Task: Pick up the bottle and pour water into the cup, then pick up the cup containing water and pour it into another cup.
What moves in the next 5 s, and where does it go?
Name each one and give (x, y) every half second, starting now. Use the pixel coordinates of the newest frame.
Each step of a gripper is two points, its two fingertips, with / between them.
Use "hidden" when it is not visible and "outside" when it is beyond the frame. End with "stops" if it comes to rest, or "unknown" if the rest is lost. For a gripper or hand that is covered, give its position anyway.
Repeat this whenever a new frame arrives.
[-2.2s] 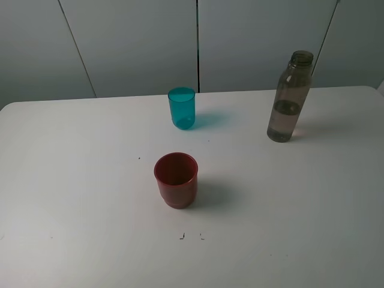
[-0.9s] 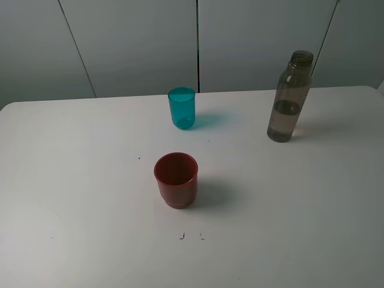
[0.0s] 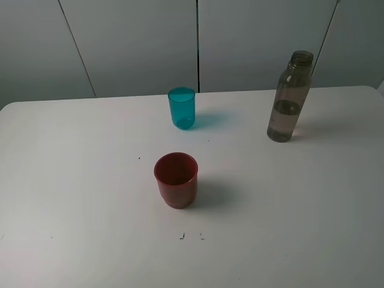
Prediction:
black robot gripper: outside outside (332, 98)/(336, 93) (303, 121)/(318, 117) (280, 132)/(308, 128) (272, 132)/(305, 129) (267, 127)/(301, 125) (261, 117)/(297, 115) (260, 108)/(296, 106) (261, 104)/(296, 103) (263, 104)/(295, 103)

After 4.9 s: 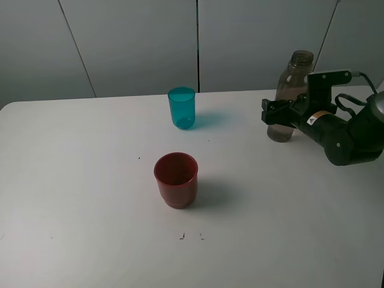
smoky transparent bottle: (290, 98) (287, 97) (276, 88) (251, 52) (227, 48) (212, 52) (208, 58) (208, 63) (209, 65) stops
black robot gripper: (262, 104)/(296, 103) (265, 104)/(292, 102) (254, 98)/(282, 93) (231, 66)/(258, 60) (211, 63)/(236, 54) (201, 67)/(222, 54) (201, 74)/(216, 53) (204, 79)/(213, 54) (207, 80)/(211, 54) (211, 81)/(211, 54) (213, 78)/(212, 52)

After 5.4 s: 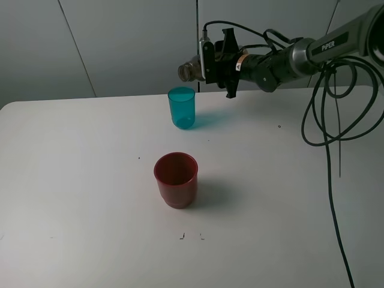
smoky transparent bottle: (213, 64) (212, 60) (212, 58) (212, 57) (213, 56) (213, 56) (214, 55) (213, 53) (213, 52) (213, 54) (217, 60)
black robot gripper: (215, 77)/(212, 51) (216, 73)/(211, 47) (217, 71)/(210, 46) (218, 70)/(209, 46) (220, 68)/(209, 45) (220, 68)/(208, 45) (221, 66)/(207, 44) (221, 64)/(206, 42) (221, 62)/(205, 41) (219, 65)/(207, 43) (215, 73)/(218, 49)

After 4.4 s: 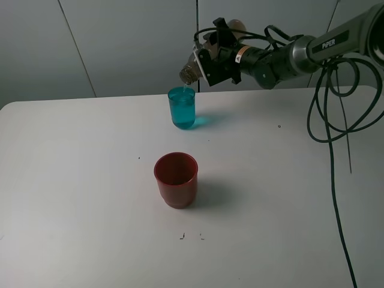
smoky transparent bottle: (213, 52) (214, 61) (228, 56) (246, 55) (269, 59) (290, 64) (289, 69) (287, 71) stops
black robot gripper: (221, 63)/(206, 41) (214, 74)/(214, 48) (219, 70)/(235, 54) (230, 66)/(254, 59) (248, 67)/(276, 66) (269, 72)/(296, 71) (269, 75)/(296, 74) (267, 79)/(300, 77) (269, 88)/(302, 83) (271, 101)/(299, 93) (238, 114)/(265, 96)

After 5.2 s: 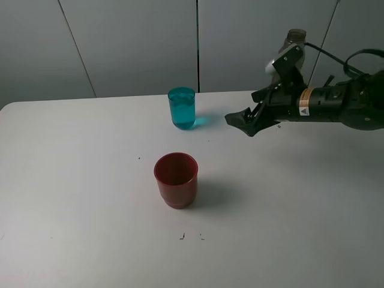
black robot gripper: (225, 118)/(252, 95) (193, 116)/(218, 94) (179, 116)/(203, 96) (170, 117)/(195, 97) (164, 114)/(189, 94) (160, 115)/(186, 96) (159, 113)/(185, 94) (163, 111)/(182, 98) (164, 108)/(183, 96) (166, 111)/(186, 97) (169, 119)/(189, 102)

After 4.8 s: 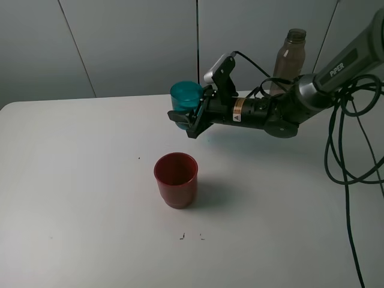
teal translucent cup: (187, 105) (189, 115) (190, 115) (189, 115) (189, 112) (188, 102) (187, 100) (185, 102) (183, 105) (182, 102) (181, 98)
black robot gripper: (167, 113)/(188, 98) (170, 126)/(190, 106) (170, 128)/(190, 106) (171, 130)/(190, 104) (171, 129)/(189, 100) (171, 121)/(188, 88) (170, 120)/(186, 85) (169, 124)/(182, 86) (168, 126)/(179, 87) (168, 121)/(172, 82) (167, 116)/(167, 78)

